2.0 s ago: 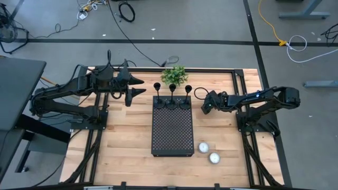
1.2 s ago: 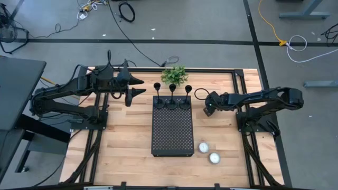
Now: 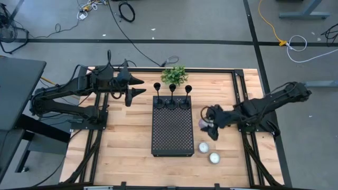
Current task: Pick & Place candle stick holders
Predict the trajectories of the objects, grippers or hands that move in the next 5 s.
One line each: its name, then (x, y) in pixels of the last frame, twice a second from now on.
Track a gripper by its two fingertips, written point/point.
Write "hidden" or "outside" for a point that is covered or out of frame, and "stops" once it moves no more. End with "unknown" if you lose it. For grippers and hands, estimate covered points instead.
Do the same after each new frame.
purple glass candle: (205, 125) (198, 138) (190, 143) (185, 147) (182, 149) (182, 150) (180, 150) (175, 150) (174, 150) stops
robot's left gripper: (145, 82)/(146, 90) (144, 88)/(145, 95) (145, 113)/(144, 121) (162, 127)/(162, 136) (168, 138)/(166, 147) (172, 144)/(170, 153) (176, 147)/(172, 155) (174, 149)/(169, 156) (176, 146)/(170, 155) (177, 144)/(170, 156) (177, 147)/(168, 158)
robot's right gripper: (200, 130)/(203, 121) (194, 146)/(194, 134) (186, 152)/(186, 139) (180, 156)/(179, 143) (177, 155)/(177, 142) (179, 160)/(178, 146) (177, 155)/(176, 142) (171, 157)/(169, 144) (171, 157)/(169, 144) (171, 158)/(168, 145) (170, 158)/(166, 145)

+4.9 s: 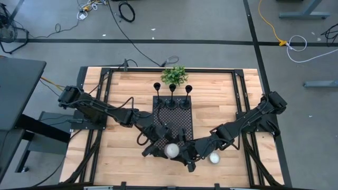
purple glass candle: (172, 151) (172, 150) (172, 150) (172, 150) (172, 149) (172, 149) (172, 149) (172, 148) (172, 147) (167, 147) (156, 140)
robot's left gripper: (177, 146)/(168, 158) (178, 147)/(169, 158) (178, 147)/(170, 157) (179, 145)/(171, 156) (178, 146)/(171, 156) (178, 146)/(170, 157) (177, 148)/(170, 158) (177, 148)/(169, 158) (178, 144)/(172, 155) (173, 144)/(169, 156) (163, 133)/(162, 146)
robot's right gripper: (170, 158)/(167, 145) (170, 158)/(166, 145) (170, 158)/(166, 145) (169, 157)/(166, 144) (170, 157)/(167, 143) (170, 157)/(167, 143) (170, 157)/(167, 139) (173, 155)/(172, 137) (180, 149)/(182, 132) (187, 143)/(191, 126) (188, 143)/(192, 127)

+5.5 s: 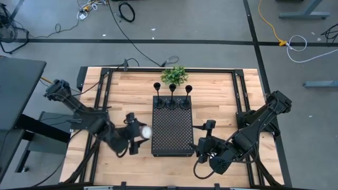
purple glass candle: (145, 132) (135, 126) (129, 124) (125, 119) (131, 128) (141, 134) (152, 141) (155, 142) (159, 144) stops
robot's left gripper: (148, 125)/(150, 138) (137, 120)/(141, 132) (129, 117)/(135, 128) (124, 112)/(130, 122) (135, 124)/(136, 136) (147, 130)/(144, 142) (157, 137)/(153, 149) (160, 138)/(156, 149) (165, 140)/(161, 152) (165, 141)/(161, 153) (164, 137)/(160, 150)
robot's right gripper: (188, 143)/(192, 127) (188, 143)/(192, 127) (189, 143)/(192, 126) (189, 143)/(192, 126) (187, 140)/(191, 124) (188, 140)/(191, 124) (188, 141)/(191, 125) (188, 145)/(191, 128) (188, 145)/(191, 128) (189, 146)/(191, 129) (194, 148)/(195, 132)

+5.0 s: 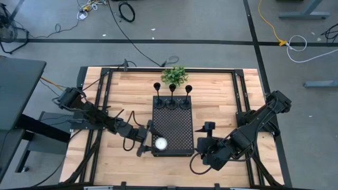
white glass candle: hidden hidden (203, 148) (203, 148) (203, 148) (204, 147) (205, 145) (204, 143) (198, 140) (187, 140) hidden
robot's right gripper: (194, 148)/(195, 132) (206, 156)/(209, 141) (208, 153)/(213, 140) (203, 152)/(207, 140) (200, 152)/(205, 140) (200, 150)/(204, 139) (202, 149)/(205, 141) (208, 142)/(212, 132) (195, 146)/(197, 135) (186, 147)/(186, 135) (178, 146)/(178, 135)

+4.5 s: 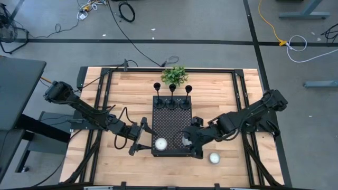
white glass candle: (187, 140) hidden (176, 141) (174, 142) stops
robot's right gripper: (186, 147)/(186, 135) (178, 146)/(178, 135) (174, 147)/(174, 136) (172, 149)/(172, 139) (171, 150)/(171, 139) (172, 151)/(171, 139) (172, 152)/(170, 139) (171, 152)/(170, 137) (173, 148)/(172, 132) (188, 141)/(188, 126) (206, 146)/(210, 131)

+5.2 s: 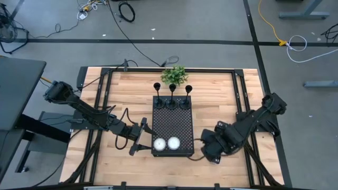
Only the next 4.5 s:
robot's right gripper: (210, 151)/(215, 136) (218, 153)/(225, 140) (217, 155)/(225, 144) (215, 156)/(222, 144) (214, 156)/(220, 146) (217, 155)/(220, 149) (216, 154)/(217, 153) (216, 153)/(217, 153) (218, 149)/(218, 149) (216, 145)/(216, 145)

